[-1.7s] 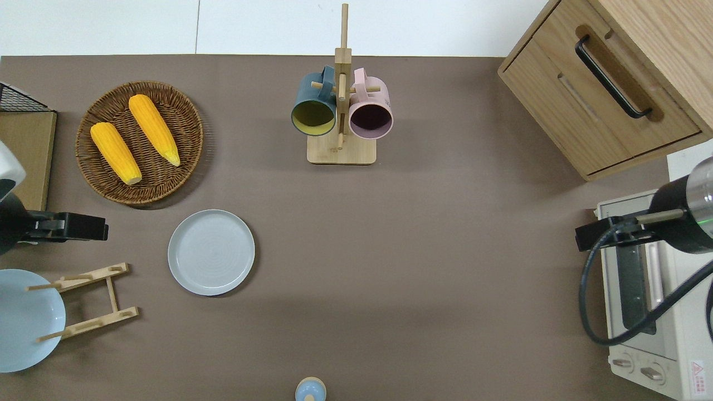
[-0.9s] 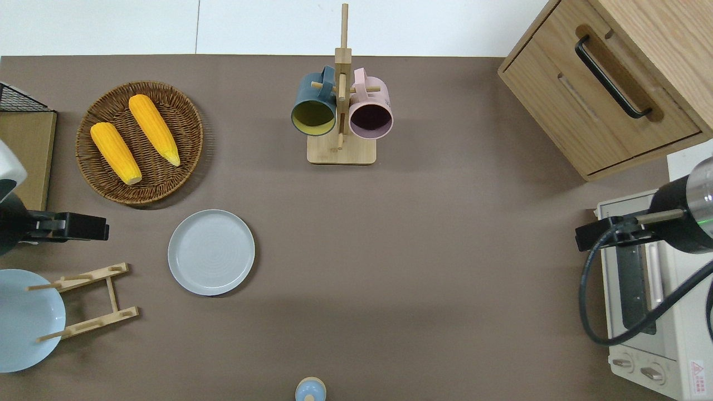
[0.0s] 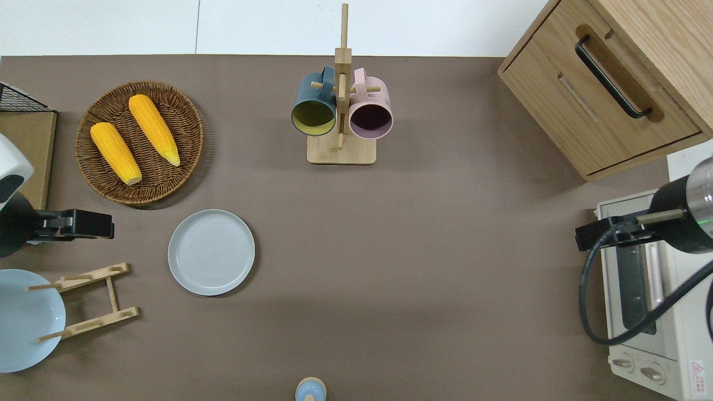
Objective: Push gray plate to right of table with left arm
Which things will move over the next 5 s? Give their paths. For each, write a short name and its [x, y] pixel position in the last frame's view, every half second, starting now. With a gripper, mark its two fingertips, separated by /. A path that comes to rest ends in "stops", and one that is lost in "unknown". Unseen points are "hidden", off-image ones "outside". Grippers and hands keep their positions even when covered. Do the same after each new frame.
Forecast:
robot's left gripper: [109, 232]/[46, 236] [122, 236]/[61, 238] [142, 234]/[88, 235] [152, 235]/[102, 235] [162, 241]/[115, 241] [172, 250]/[128, 249] [175, 254]/[133, 254] [183, 256]/[143, 256] [186, 255]/[147, 256] [185, 255]/[150, 256] [176, 254]/[164, 255]

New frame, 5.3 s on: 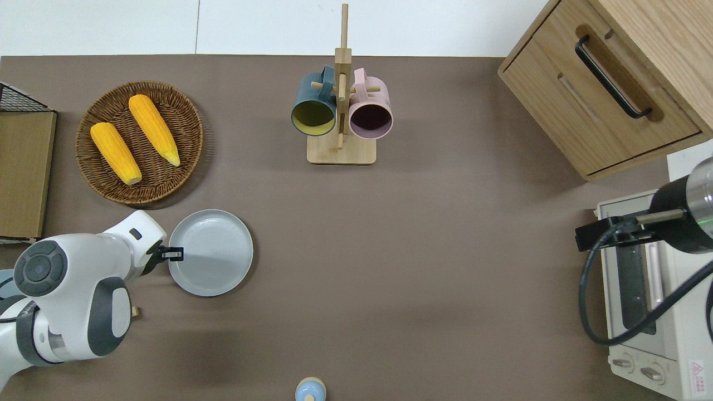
gray plate: [209, 253] [213, 252] [220, 251] [240, 252] [284, 260] [318, 267] [358, 275] [403, 271] [432, 271] [446, 269] [452, 268]
robot's left gripper: [172, 254]/[171, 254] [172, 254]/[172, 254] [186, 253]/[186, 253] [215, 257]/[215, 257] [247, 264]/[247, 264] [280, 274]/[280, 274] [319, 283]/[319, 283] [363, 281]/[363, 281] [394, 284]/[394, 284] [412, 282]/[412, 282] [416, 281]/[412, 282]

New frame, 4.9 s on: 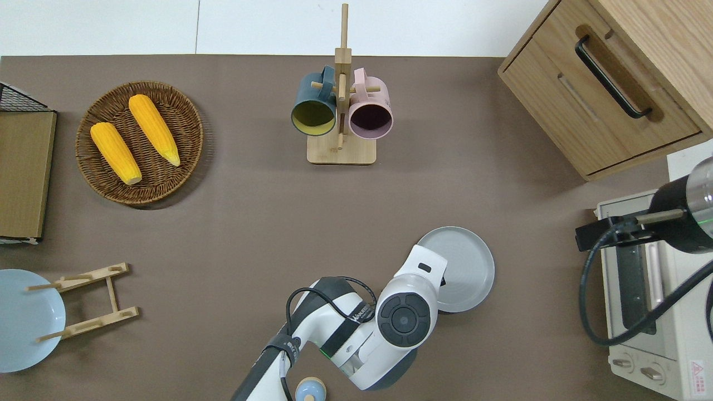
robot's left gripper: [414, 282]/[413, 282] [431, 276]/[399, 287] [432, 274]/[394, 287] [401, 262]/[362, 274] [349, 252]/[306, 262] [286, 247]/[239, 253] [219, 244]/[170, 247] [158, 246]/[104, 246] [120, 235]/[61, 234] [113, 231]/[52, 229] [111, 232]/[49, 230]

